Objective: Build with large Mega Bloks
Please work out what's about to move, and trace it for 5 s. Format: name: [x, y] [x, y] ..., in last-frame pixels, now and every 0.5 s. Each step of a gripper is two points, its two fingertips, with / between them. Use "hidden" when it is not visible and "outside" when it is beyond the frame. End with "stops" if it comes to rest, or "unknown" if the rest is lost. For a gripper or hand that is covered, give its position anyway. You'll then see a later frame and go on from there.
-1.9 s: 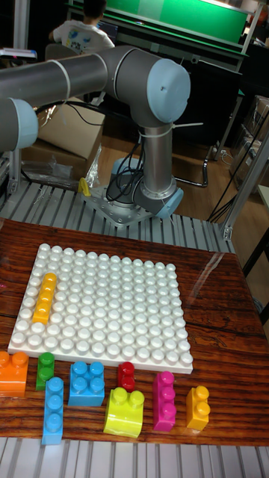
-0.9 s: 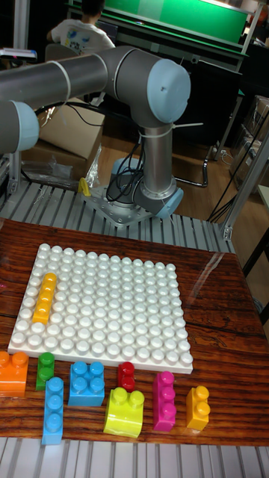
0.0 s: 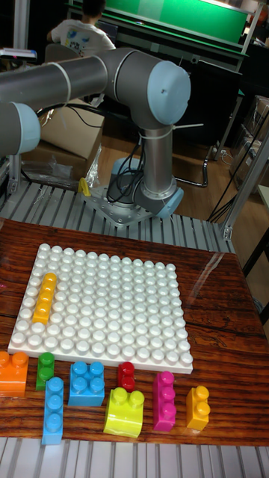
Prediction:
narrow lime curved block: hidden hidden hidden hidden hidden hidden hidden hidden hidden [12, 324] [18, 323]
black two-finger gripper: outside outside outside outside outside outside outside outside [1, 327]/[5, 330] [2, 324]/[19, 327] [8, 321]/[29, 324]

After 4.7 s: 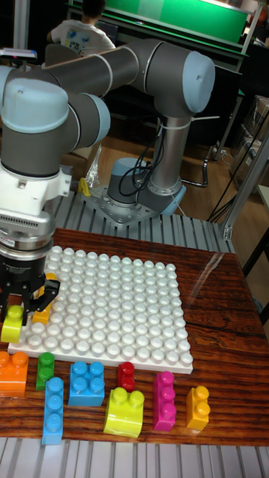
narrow lime curved block: [12, 324] [21, 322] [30, 319] [40, 317] [48, 316] [56, 316] [55, 321] [54, 326] [52, 330] [52, 333] [52, 336]
black two-finger gripper: [3, 322]/[24, 325] [11, 320]/[33, 323] [20, 318]/[42, 320] [29, 316]/[50, 318] [38, 315]/[59, 317] [47, 314]/[67, 316] [46, 319]/[66, 321] [45, 324]/[65, 326] [43, 329]/[63, 331] [43, 332]/[63, 334] [42, 335]/[62, 337]

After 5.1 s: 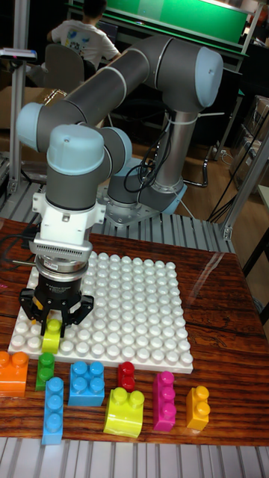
black two-finger gripper: [42, 335]/[62, 337] [42, 334]/[64, 335] [41, 332]/[66, 334] [40, 331]/[68, 332] [29, 333]/[60, 332] [18, 338]/[50, 337] [5, 349]/[39, 348] [0, 355]/[34, 354] [0, 357]/[33, 357] [0, 359]/[32, 360] [0, 363]/[31, 365]

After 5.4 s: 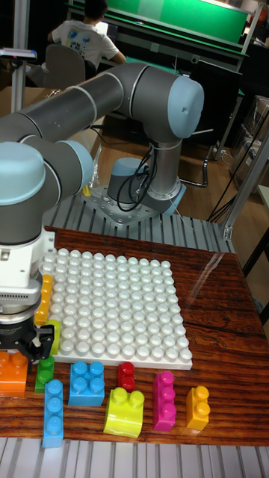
orange curved block: [10, 374] [10, 375] [10, 375] [9, 375] [8, 375] [9, 374] [20, 372] [31, 370] [53, 355] [74, 340] [80, 340]
black two-finger gripper: [0, 370]/[29, 372] [0, 372]/[28, 374] [0, 373]/[30, 374] [0, 374]/[30, 375] [0, 375]/[27, 377] [1, 375]/[28, 378] [5, 371]/[41, 375] [10, 367]/[53, 372] [32, 354]/[73, 360] [55, 341]/[93, 348] [61, 341]/[99, 346]

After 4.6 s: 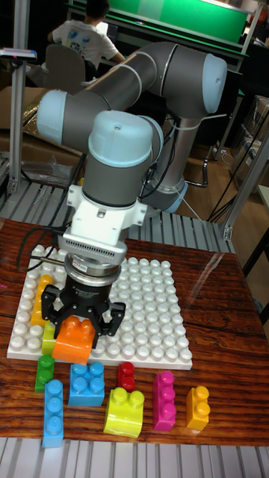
narrow lime curved block: [51, 337] [51, 337] [51, 337] [51, 337] [51, 337] [51, 337] [51, 337] [51, 337] [49, 335] [47, 334] [47, 333]
orange curved block: [74, 340] [82, 340] [89, 339] [92, 336] [88, 330] [84, 323] [83, 323] [83, 326] [85, 328] [86, 329] [87, 332]
black two-finger gripper: [55, 341]/[93, 348] [62, 341]/[101, 346] [70, 341]/[108, 344] [73, 339]/[111, 340] [69, 332]/[107, 334] [66, 325]/[102, 327] [65, 325]/[101, 327] [65, 327]/[101, 330] [67, 329]/[103, 332] [69, 330]/[104, 334] [69, 332]/[104, 337]

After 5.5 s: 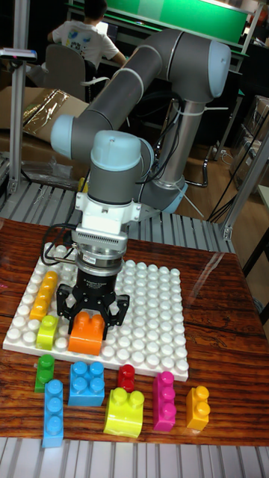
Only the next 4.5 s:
narrow lime curved block: [47, 333] [47, 333] [47, 334] [47, 334] [48, 333] [50, 334] [53, 336] stops
orange curved block: [87, 334] [87, 335] [87, 337] [88, 337] [89, 334] [91, 334] stops
white studded baseplate: [103, 312] [102, 311] [102, 311] [101, 310] [98, 307] stops
black two-finger gripper: [69, 334]/[104, 339] [69, 335]/[104, 341] [70, 337]/[105, 343] [70, 338]/[105, 342] [71, 336]/[107, 339] [72, 337]/[109, 338] [73, 338]/[112, 337] [73, 338]/[111, 337] [75, 334]/[110, 333] [77, 329]/[109, 329]

